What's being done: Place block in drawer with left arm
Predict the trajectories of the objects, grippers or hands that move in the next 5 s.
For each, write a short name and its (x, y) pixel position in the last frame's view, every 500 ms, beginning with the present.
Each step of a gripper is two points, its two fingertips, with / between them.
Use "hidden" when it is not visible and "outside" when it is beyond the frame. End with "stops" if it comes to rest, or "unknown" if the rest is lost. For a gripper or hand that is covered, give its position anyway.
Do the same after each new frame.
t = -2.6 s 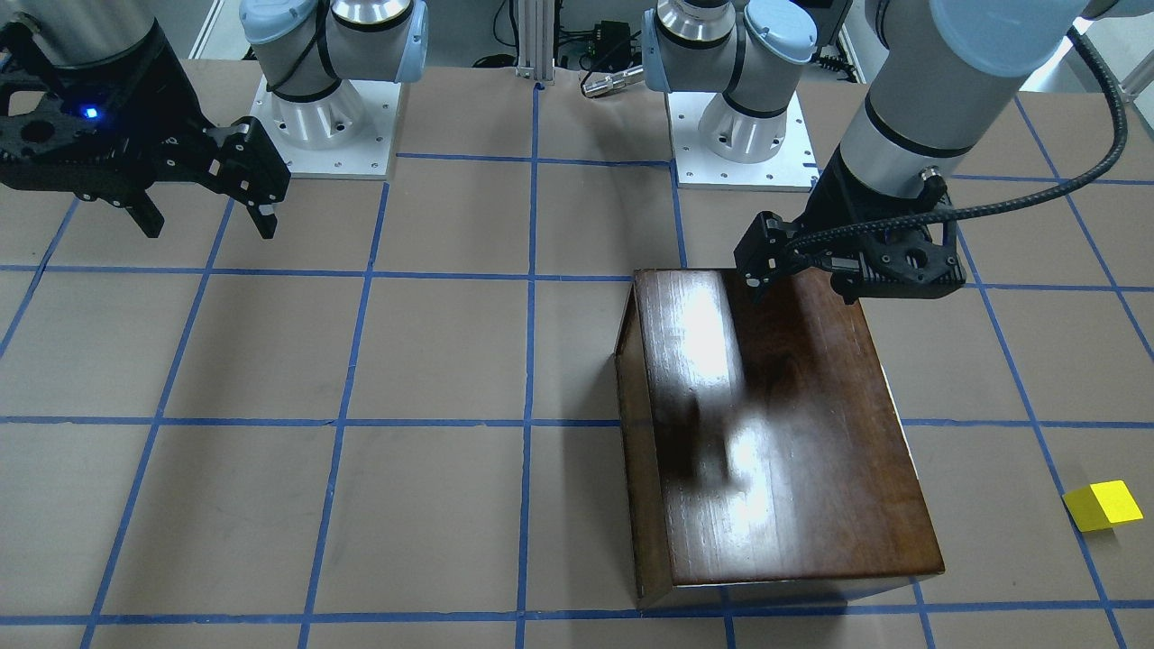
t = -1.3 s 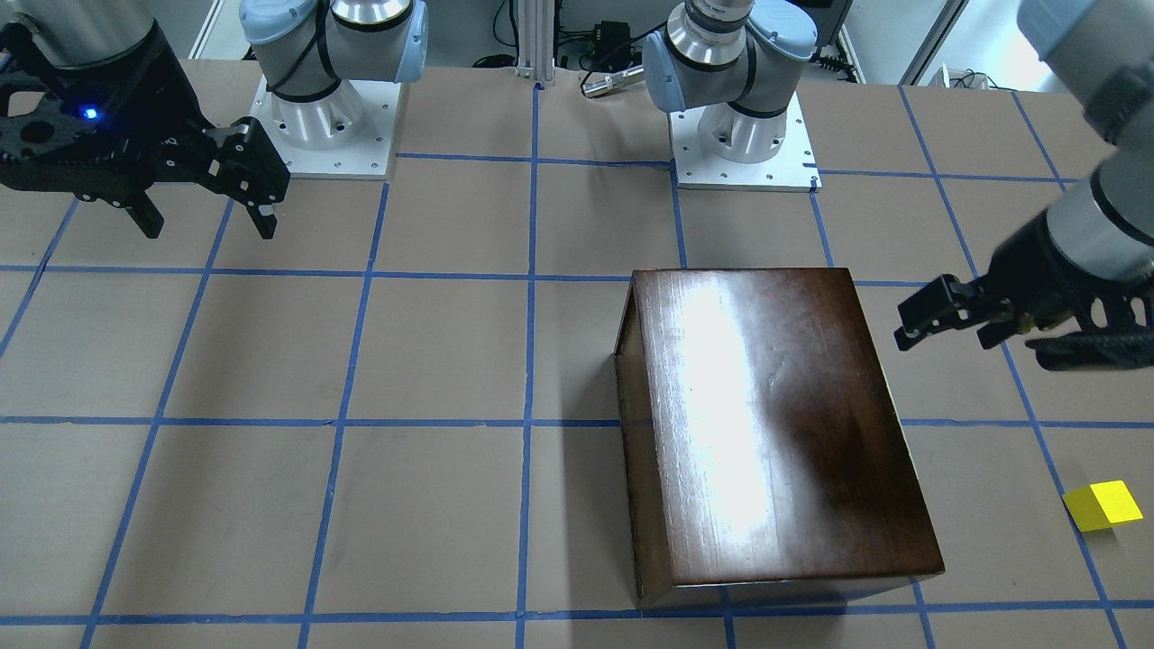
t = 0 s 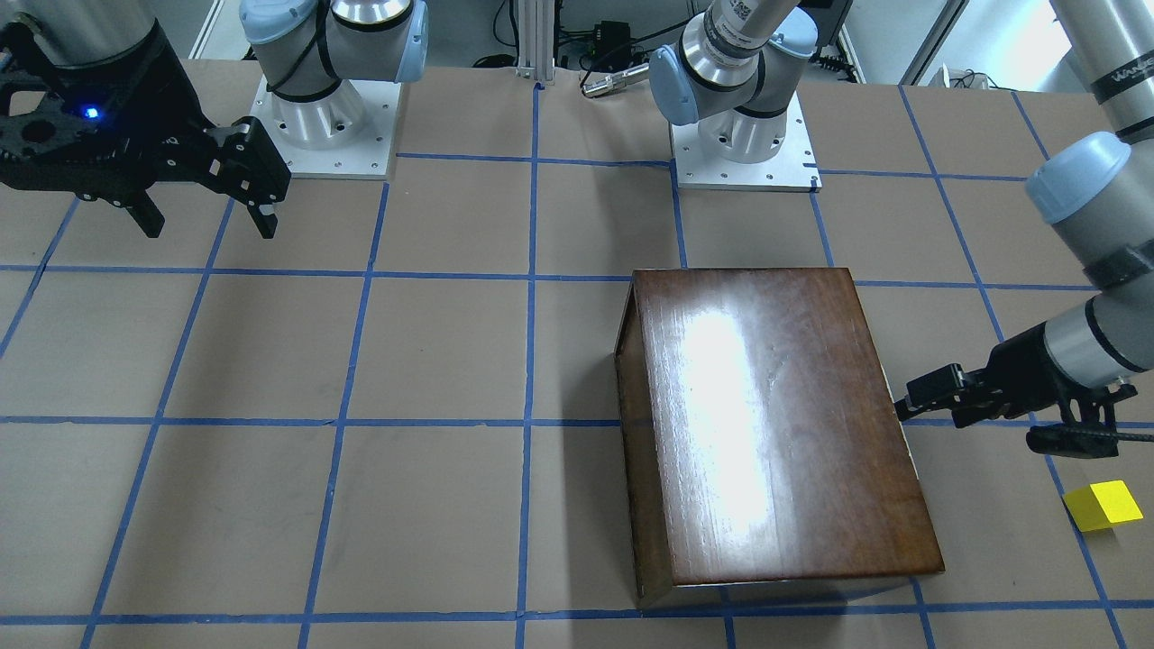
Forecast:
wooden drawer: hidden hidden hidden hidden hidden hidden (872, 425) (890, 425) (908, 425) (917, 425) (927, 425)
robot's left gripper: (950, 420)/(896, 413) (939, 426)/(886, 418) (931, 427)/(879, 419) (924, 431)/(874, 423) (925, 433)/(875, 426) (939, 429)/(886, 422) (978, 422)/(924, 418) (999, 416)/(947, 415) (1009, 413)/(959, 413) (1019, 414)/(970, 415) (1026, 413)/(977, 414)

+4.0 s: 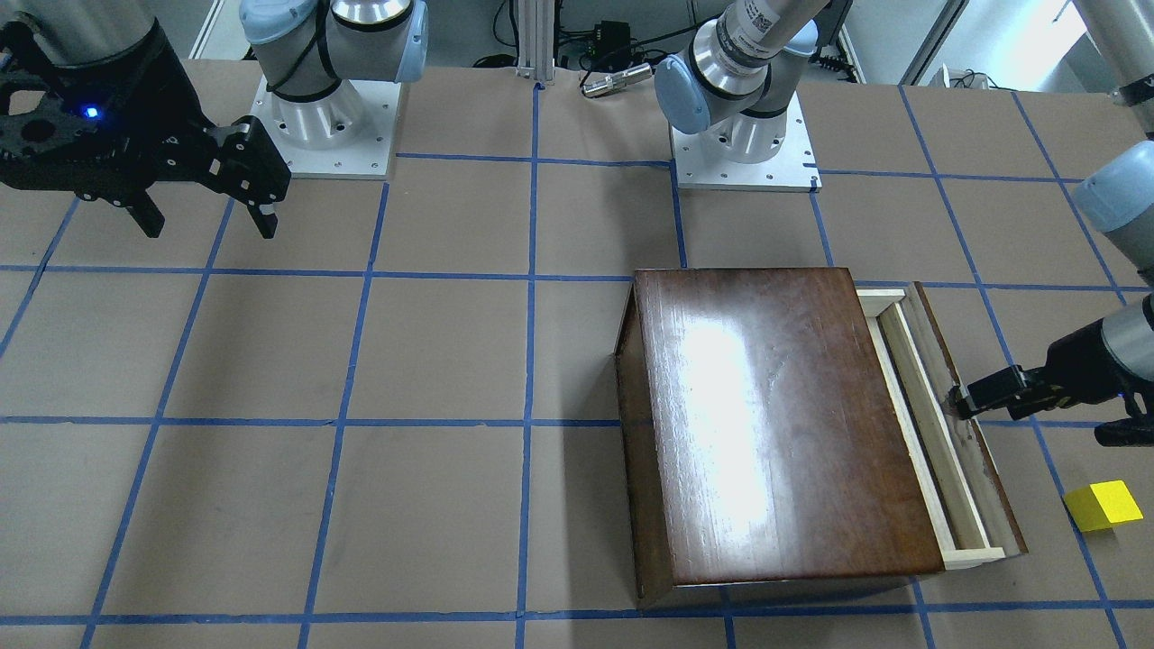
robot's left gripper: (1008, 413)/(958, 413) (1019, 414)/(969, 415) (1026, 413)/(976, 414) (1068, 403)/(1015, 403) (1130, 406)/(1061, 389) outside/(1082, 390) outside/(1100, 413) (1152, 504)/(1102, 441) (1143, 529)/(1102, 464) (1138, 539)/(1098, 475) (1123, 541)/(1086, 478)

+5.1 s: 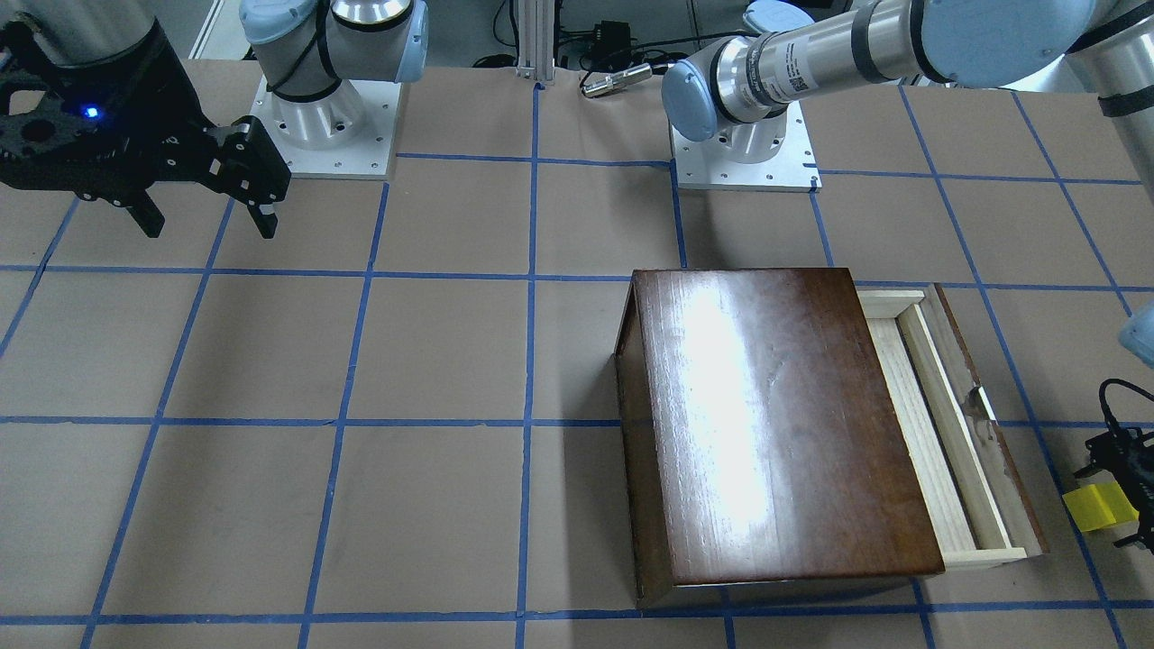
yellow block: (1102, 505) (1101, 506) (1100, 506) (1117, 490) (1114, 458) (1068, 430) (996, 416) (936, 406) (927, 406) stops
robot's left gripper: (1119, 542)/(1082, 478) (1108, 542)/(1074, 481) (1099, 533)/(1077, 493) (1114, 523)/(1092, 485) (1120, 489)/(1095, 448) (1059, 457)/(1036, 412) (958, 437)/(941, 394) (924, 433)/(910, 392) (920, 436)/(903, 386) (944, 444)/(917, 377) (984, 421)/(928, 355)

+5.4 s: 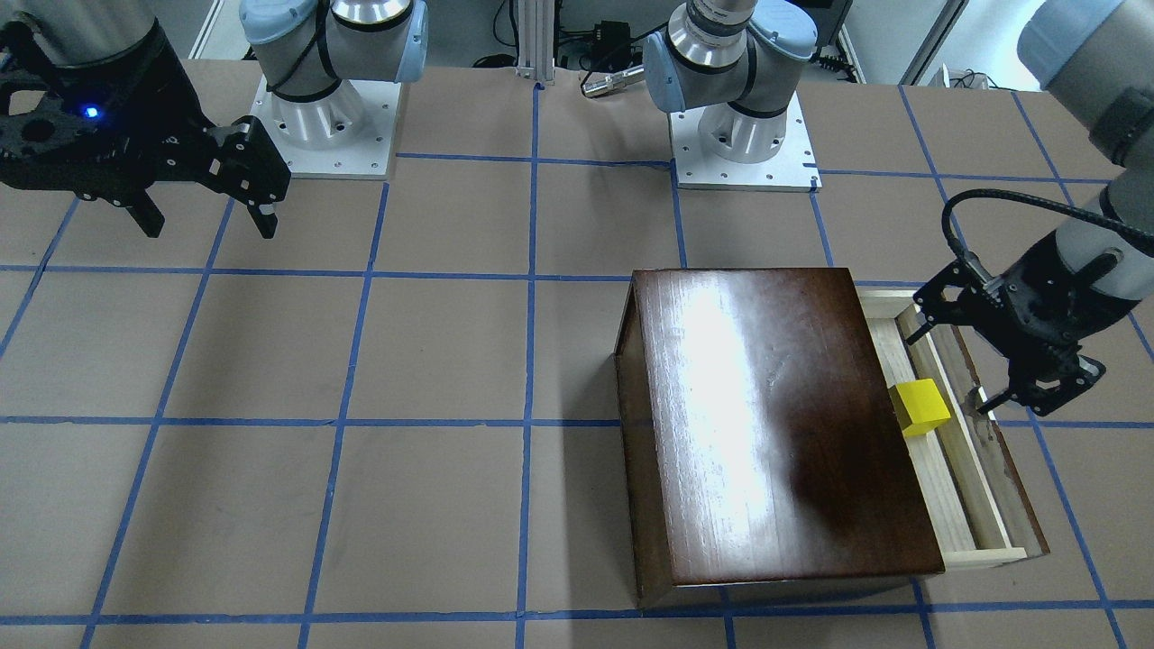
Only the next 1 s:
robot's left gripper: (946, 379)/(873, 323) (871, 328)/(786, 294) (843, 289)/(755, 280)

